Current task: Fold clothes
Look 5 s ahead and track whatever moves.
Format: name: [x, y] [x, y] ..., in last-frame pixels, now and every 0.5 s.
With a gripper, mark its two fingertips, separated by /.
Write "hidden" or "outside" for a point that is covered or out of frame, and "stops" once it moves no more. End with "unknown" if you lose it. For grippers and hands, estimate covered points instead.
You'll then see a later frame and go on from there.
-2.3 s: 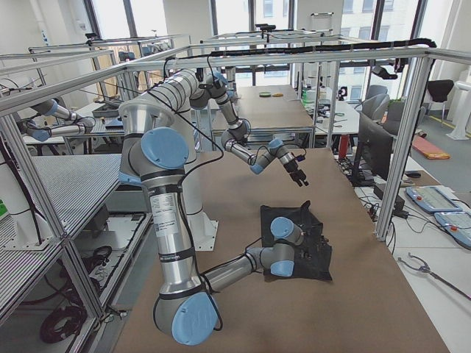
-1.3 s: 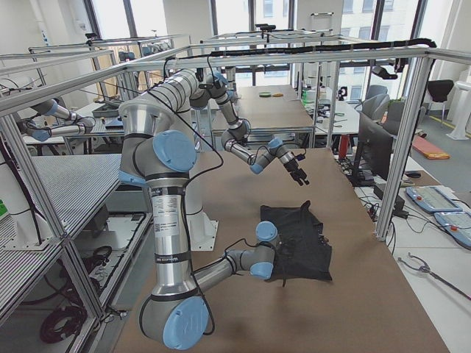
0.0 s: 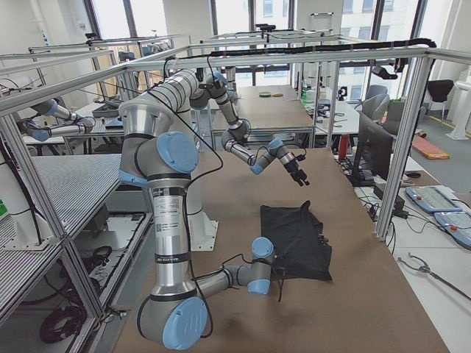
black garment: [294, 243] [294, 243] [294, 243] [294, 243] [294, 243] [293, 243] [280, 242] [274, 242] stops
left gripper: [272, 273]/[262, 271] [270, 274]/[262, 273] [267, 274]/[263, 273] [265, 275]/[263, 274] [267, 272]/[266, 271] [270, 269]/[268, 268] [244, 257]/[243, 256] [233, 251]/[232, 250] [233, 248]/[231, 248] [244, 250]/[239, 249] [255, 251]/[247, 250]
right gripper: [302, 186]/[308, 185] [302, 186]/[309, 185] [302, 186]/[309, 185] [302, 186]/[309, 185] [302, 186]/[309, 185] [302, 186]/[309, 185] [302, 186]/[309, 185] [302, 186]/[309, 185] [300, 187]/[306, 186] [292, 189]/[299, 188] [285, 192]/[292, 190]

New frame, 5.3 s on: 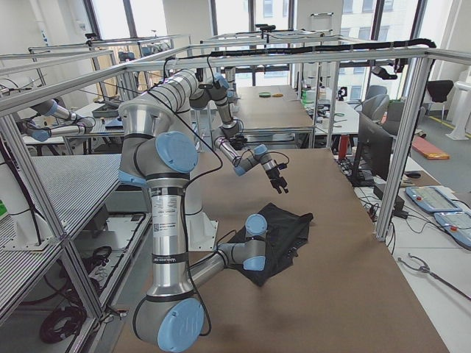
black garment: [271, 241] [271, 241] [271, 241] [271, 241] [271, 241] [271, 241] [271, 241] [272, 241] [275, 241] [283, 240] [289, 240]
right gripper: [280, 193]/[287, 192] [277, 197]/[283, 196] [273, 200]/[278, 199] [270, 203]/[274, 202] [271, 204]/[274, 203] [270, 203]/[273, 202] [270, 201]/[272, 200] [271, 201]/[274, 200] [281, 202]/[284, 201] [302, 206]/[304, 205] [316, 208]/[318, 207]

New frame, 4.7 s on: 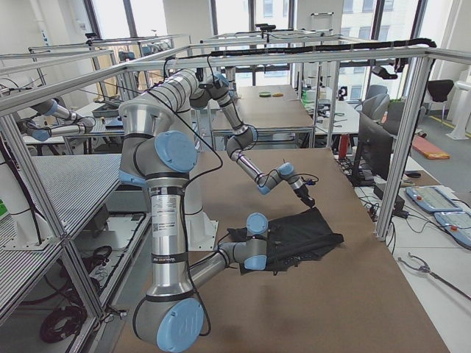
black garment: [287, 240] [291, 240] [295, 239] [298, 239] stops
left gripper: [263, 252]/[254, 251] [263, 252]/[254, 251] [263, 252]/[254, 251] [263, 252]/[254, 251] [272, 251]/[262, 250] [281, 250]/[272, 249] [290, 246]/[283, 246] [300, 243]/[294, 243] [308, 240]/[304, 242] [310, 243]/[306, 245] [311, 244]/[307, 247]
right gripper: [312, 207]/[314, 207] [319, 208]/[322, 207] [326, 209]/[329, 208] [333, 210]/[336, 209] [336, 203]/[343, 203] [335, 195]/[346, 196] [329, 190]/[338, 191] [323, 185]/[331, 185] [317, 181]/[325, 181] stops

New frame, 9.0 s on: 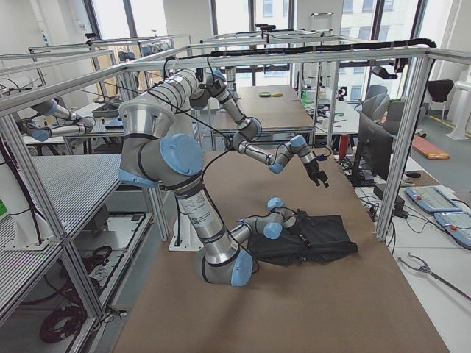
black garment: [300, 240] [300, 240] [300, 240] [300, 240] [301, 242] [303, 244] [303, 245] stops
left gripper: [311, 246]/[310, 248] [311, 246]/[310, 248] [311, 246]/[309, 248] [311, 247]/[309, 248] [313, 248]/[311, 249] [314, 249]/[313, 250] [315, 249]/[314, 250] [316, 249]/[314, 250] [316, 248]/[314, 250] [317, 249]/[315, 251] [320, 257]/[317, 258]

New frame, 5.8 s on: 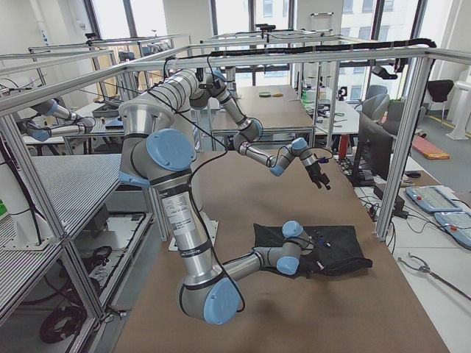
left gripper: [324, 268]/[322, 270] [327, 266]/[324, 268] [331, 264]/[328, 267] [336, 269]/[332, 271] [340, 278]/[337, 281] [344, 288]/[340, 291] [331, 272]/[326, 274] [323, 267]/[318, 269] [320, 271]/[315, 273] [319, 279]/[315, 282] [312, 283]/[308, 285]

